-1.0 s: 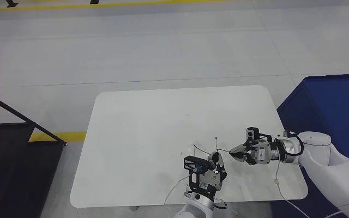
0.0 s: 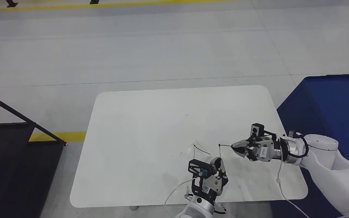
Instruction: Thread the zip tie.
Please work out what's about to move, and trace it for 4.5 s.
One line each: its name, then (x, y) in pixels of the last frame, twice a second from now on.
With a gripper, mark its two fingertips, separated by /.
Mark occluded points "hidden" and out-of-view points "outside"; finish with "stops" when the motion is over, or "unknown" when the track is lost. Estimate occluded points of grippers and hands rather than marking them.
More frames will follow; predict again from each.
black zip tie: (220, 154) (226, 142) (231, 137) (232, 136) (232, 136) (232, 136) (230, 137) (216, 142) (202, 147) (194, 149)
black zip tie: (228, 146) (237, 137) (244, 132) (245, 132) (245, 132) (245, 132) (241, 133) (225, 137) (208, 140) (197, 143)
robot's left gripper: (222, 159)/(223, 159) (200, 156)/(233, 164) (178, 146)/(214, 146) (178, 146)/(214, 146) (178, 146)/(214, 146) (178, 146)/(214, 146) (178, 146)/(214, 146) (177, 146)/(214, 146) (142, 135)/(185, 130) (142, 135)/(185, 130)
robot's right gripper: (231, 146)/(231, 146) (238, 140)/(238, 140) (249, 133)/(248, 134) (249, 133)/(248, 134) (249, 133)/(248, 134) (249, 133)/(248, 134) (249, 133)/(248, 134) (246, 128)/(246, 128) (204, 147)/(204, 147) (196, 130)/(201, 145)

